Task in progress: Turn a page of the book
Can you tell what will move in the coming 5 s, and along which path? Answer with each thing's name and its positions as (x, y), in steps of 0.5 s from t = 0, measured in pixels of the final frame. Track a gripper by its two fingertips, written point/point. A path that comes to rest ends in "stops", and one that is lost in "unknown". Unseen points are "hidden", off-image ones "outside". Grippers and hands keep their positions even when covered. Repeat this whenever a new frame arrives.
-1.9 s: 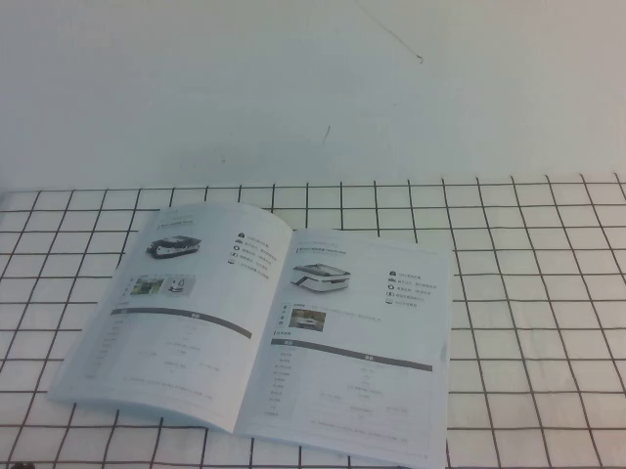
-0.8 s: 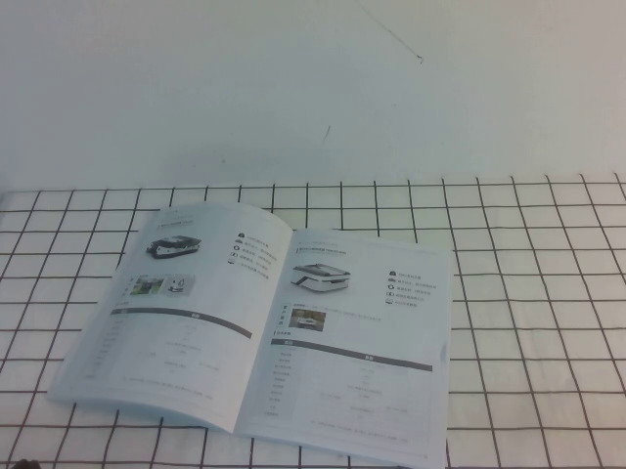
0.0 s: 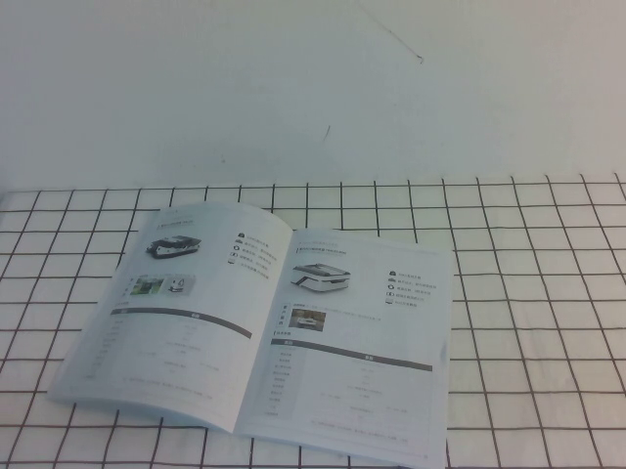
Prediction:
robot's left gripper: outside outside outside outside (93, 279)/(93, 279) (174, 297)/(174, 297) (208, 325)/(209, 325) (216, 336)/(217, 336) (213, 360)/(213, 360) (216, 378)/(216, 378) (222, 379)/(222, 379)
robot's right gripper: outside outside outside outside outside outside (619, 345)/(619, 345) (481, 355)/(503, 348) (438, 356)/(456, 350) (426, 365)/(448, 362) (420, 369)/(449, 369)

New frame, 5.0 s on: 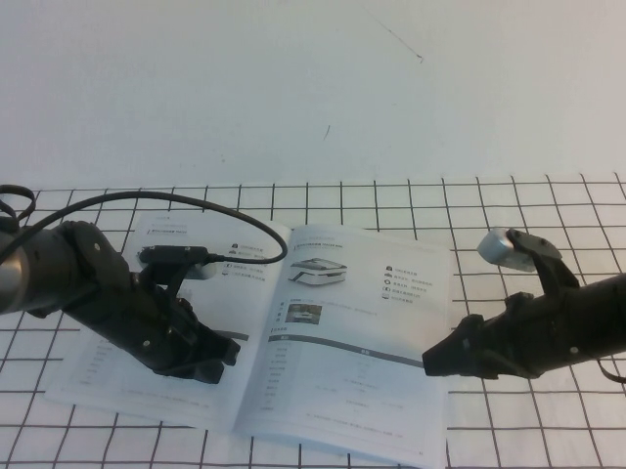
robot's left gripper: (222, 379)/(222, 379) (222, 379)/(222, 379) (223, 378)/(223, 378) (223, 378)/(223, 378) (224, 378)/(224, 378) (224, 378)/(224, 378) (224, 379)/(224, 379) (225, 378)/(225, 378) (230, 339)/(231, 339) (301, 307)/(301, 307) (381, 439)/(381, 439)
robot's right gripper: (420, 369)/(449, 369) (412, 372)/(441, 375) (404, 361)/(431, 365) (410, 360)/(439, 362) (401, 355)/(427, 359) (392, 331)/(416, 332) (390, 322)/(413, 322) (384, 323)/(404, 323) (378, 311)/(398, 309) stops

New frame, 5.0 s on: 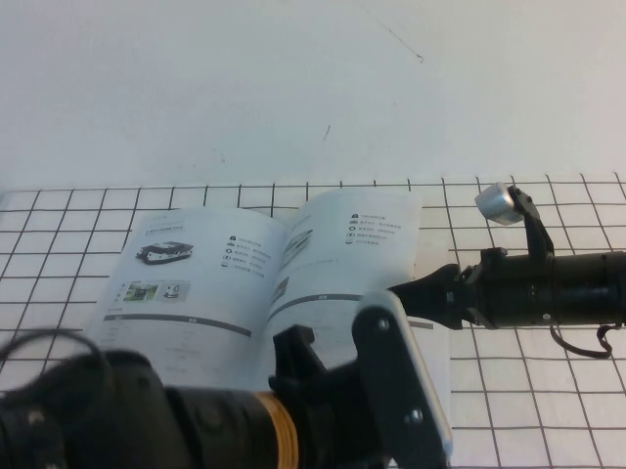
robot's left gripper: (381, 439)/(381, 439) (357, 421)/(358, 421) (356, 431)/(356, 432) (324, 396)/(324, 396) (312, 384)/(312, 384) (309, 380)/(309, 380) (305, 375)/(305, 375) (299, 281)/(299, 282) (177, 262)/(177, 263) (228, 262)/(229, 263) (357, 311)/(357, 311)
robot's right gripper: (377, 306)/(396, 305) (377, 306)/(396, 305) (377, 306)/(396, 305) (372, 299)/(389, 297) (366, 302)/(374, 296) (405, 286)/(406, 286) (403, 361)/(403, 361) (410, 372)/(410, 372) (409, 374)/(409, 374) (400, 354)/(400, 354) (384, 332)/(384, 332)

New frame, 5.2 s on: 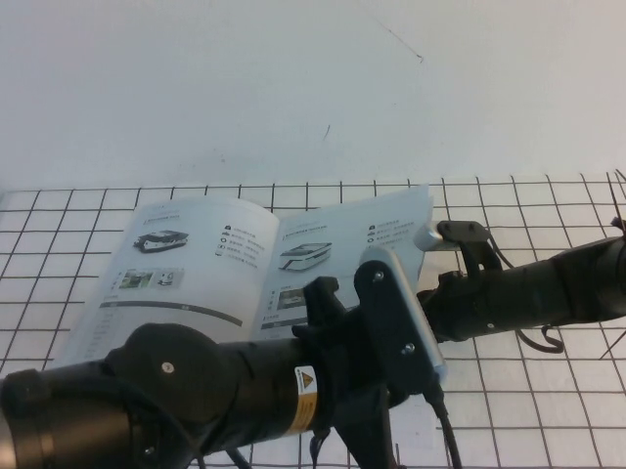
robot's left gripper: (416, 366)/(416, 366) (324, 277)/(324, 277) (333, 388)/(333, 389) (444, 410)/(444, 410) (429, 387)/(429, 387) (355, 341)/(356, 341) (255, 270)/(255, 270) (135, 278)/(135, 278) (144, 289)/(144, 289) (146, 291)/(146, 291) (128, 221)/(128, 221)
robot's right gripper: (379, 336)/(379, 336) (378, 336)/(378, 336) (377, 336)/(378, 336) (377, 336)/(377, 336) (378, 337)/(378, 337) (378, 337)/(378, 337) (378, 337)/(378, 337) (377, 337)/(378, 337) (368, 321)/(369, 321) (319, 237)/(320, 237) (270, 228)/(270, 228)

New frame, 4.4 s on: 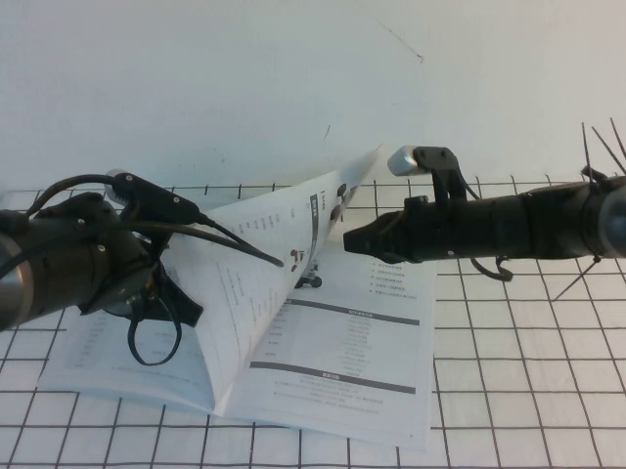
robot's left gripper: (145, 291)/(145, 291) (140, 249)/(140, 249) (61, 144)/(61, 144) (27, 149)/(27, 149) (6, 144)/(6, 145) (44, 349)/(44, 349) outside outside stops
robot's right gripper: (335, 246)/(335, 246) (283, 220)/(283, 220) (228, 264)/(228, 263) (208, 326)/(208, 326) (203, 283)/(203, 283) (399, 123)/(400, 122) outside outside outside outside outside

